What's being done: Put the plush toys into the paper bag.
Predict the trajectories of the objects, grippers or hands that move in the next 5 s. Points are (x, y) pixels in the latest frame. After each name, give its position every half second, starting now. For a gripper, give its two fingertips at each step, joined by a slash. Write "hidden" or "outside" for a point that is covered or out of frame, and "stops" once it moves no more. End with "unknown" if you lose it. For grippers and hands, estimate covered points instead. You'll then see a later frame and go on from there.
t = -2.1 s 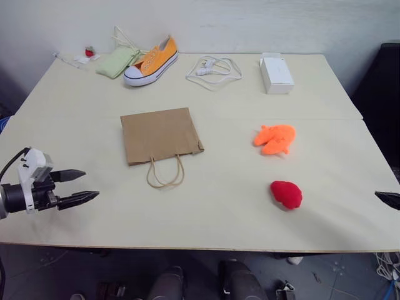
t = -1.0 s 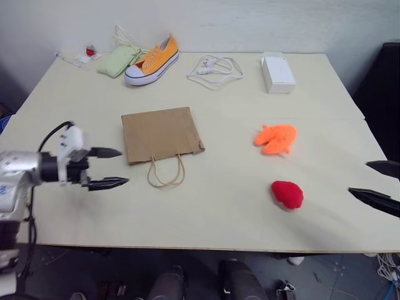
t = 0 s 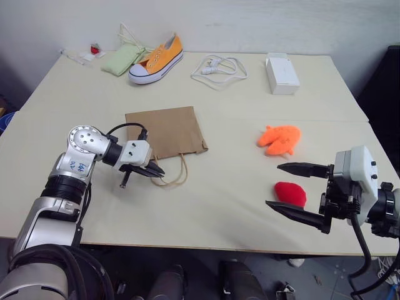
brown paper bag: (162, 137) (163, 134) (164, 132) (171, 138) (188, 160) (193, 156) (196, 155) (192, 153) (191, 156) (189, 157) (186, 149)
orange plush toy: (277, 139) (277, 139) (277, 139) (277, 139) (277, 139) (277, 139) (277, 139) (274, 138) (267, 136) stops
red plush toy: (288, 194) (288, 194) (288, 194) (288, 194) (288, 194) (288, 194) (288, 194) (285, 193) (280, 190) stops
left gripper: (166, 174)/(164, 176) (168, 172)/(167, 177) (172, 172)/(171, 174) (185, 158)/(184, 160) (213, 148)/(212, 151) (214, 146)/(213, 148) (214, 141)/(214, 144) (217, 124)/(217, 126) (223, 110)/(223, 113) (228, 123)/(227, 126) (223, 100)/(223, 103)
right gripper: (277, 166)/(265, 201) (278, 168)/(265, 202) (276, 168)/(262, 201) (258, 161)/(247, 189) (221, 157)/(220, 159) (231, 146)/(227, 153) (236, 149)/(230, 158) (218, 161)/(216, 164) (198, 165)/(197, 170) (184, 164)/(182, 170) (178, 150)/(173, 159)

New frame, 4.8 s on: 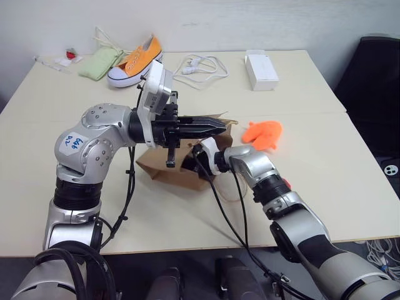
brown paper bag: (187, 153) (185, 144) (187, 149) (189, 155) (189, 155) (189, 154) (188, 151) stops
orange plush toy: (264, 135) (264, 135) (264, 135) (264, 135) (263, 133) (235, 147) (200, 156) (197, 155) stops
red plush toy: (277, 189) (277, 189) (277, 189) (277, 189) (277, 189) (277, 189) (277, 189) (277, 189) (270, 183) (235, 153) (217, 140)
left gripper: (227, 126)/(226, 129) (217, 61)/(217, 64) (217, 86)/(217, 89) (216, 111)/(216, 114) (216, 115)/(216, 118) (219, 114)/(219, 116) (223, 113)/(223, 115) (218, 112)/(218, 115) (213, 117)/(213, 120) (217, 115)/(217, 117) (214, 112)/(214, 115)
right gripper: (178, 156)/(174, 164) (177, 141)/(173, 152) (224, 136)/(221, 143) (271, 130)/(270, 134) (275, 127)/(274, 130) (241, 135)/(238, 138) (210, 142)/(204, 147) (239, 155)/(220, 162) (289, 180)/(269, 188) (245, 151)/(232, 158) (231, 145)/(218, 150)

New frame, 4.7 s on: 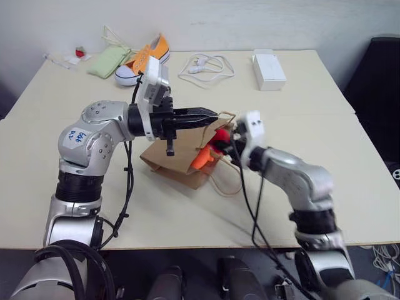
brown paper bag: (188, 152) (187, 151) (185, 149) (183, 148) (186, 145) (209, 140) (247, 152) (253, 153) (260, 154) (261, 153) (257, 149)
orange plush toy: (197, 156) (196, 154) (196, 152) (194, 151) (196, 148) (210, 144) (242, 154) (249, 157) (255, 159) (256, 157) (251, 151)
red plush toy: (219, 141) (215, 139) (210, 137) (208, 137) (211, 134) (228, 127) (256, 136) (260, 139) (267, 141) (268, 141) (264, 136)
left gripper: (219, 115)/(219, 118) (211, 111)/(211, 113) (204, 106)/(204, 109) (203, 100)/(203, 103) (203, 97)/(203, 99) (209, 92)/(209, 94) (219, 90)/(219, 92) (213, 109)/(215, 121) (211, 136)/(216, 162) (221, 145)/(226, 174) (224, 145)/(229, 176)
right gripper: (223, 138)/(212, 143) (237, 150)/(222, 154) (251, 162)/(233, 166) (246, 169)/(235, 171) (237, 159)/(236, 160) (261, 124)/(259, 125) (280, 115)/(278, 117) (300, 127)/(292, 133) (327, 135)/(310, 145) (315, 144)/(301, 150) (278, 158)/(271, 161)

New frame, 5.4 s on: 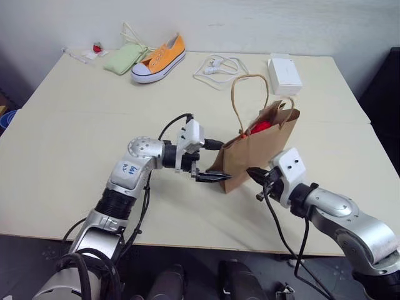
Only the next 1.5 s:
brown paper bag: (254, 146) (258, 141) (267, 166) (264, 171)
left gripper: (226, 146)/(232, 177) (229, 144)/(237, 163) (232, 153)/(234, 157) (213, 158)/(213, 167)
right gripper: (248, 169)/(246, 171) (246, 170)/(244, 172) (285, 181)/(283, 184) (325, 193)/(323, 196)

